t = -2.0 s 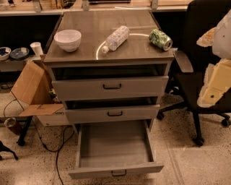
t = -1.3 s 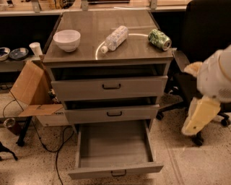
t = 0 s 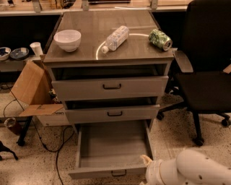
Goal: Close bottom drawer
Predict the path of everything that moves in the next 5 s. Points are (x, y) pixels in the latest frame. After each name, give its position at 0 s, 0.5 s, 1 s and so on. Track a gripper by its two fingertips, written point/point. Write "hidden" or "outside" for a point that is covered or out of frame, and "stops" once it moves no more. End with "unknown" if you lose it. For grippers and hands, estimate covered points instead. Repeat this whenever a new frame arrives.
white robot gripper with yellow fingers: (141, 156)/(136, 184) (140, 159)/(134, 184) (139, 160)/(134, 184) (139, 166)/(134, 184) (135, 178)/(133, 184) (131, 184)/(132, 184) (129, 184)/(130, 184) (129, 182)/(130, 183) (130, 179)/(130, 181) (129, 174)/(129, 176) (129, 168)/(130, 170)

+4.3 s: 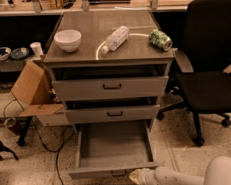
gray drawer with black handle: (115, 148) (115, 146) (115, 142) (115, 139) (114, 134) (114, 129) (113, 124) stops
white robot gripper with yellow fingers: (129, 176)/(130, 177) (129, 170)/(129, 172) (130, 165)/(130, 166) (128, 159)/(128, 161) (126, 152)/(123, 160) (126, 144)/(120, 160) (128, 135)/(119, 160) (126, 139)/(120, 154) (123, 143)/(123, 146) (123, 140)/(123, 142) (125, 134)/(120, 146)

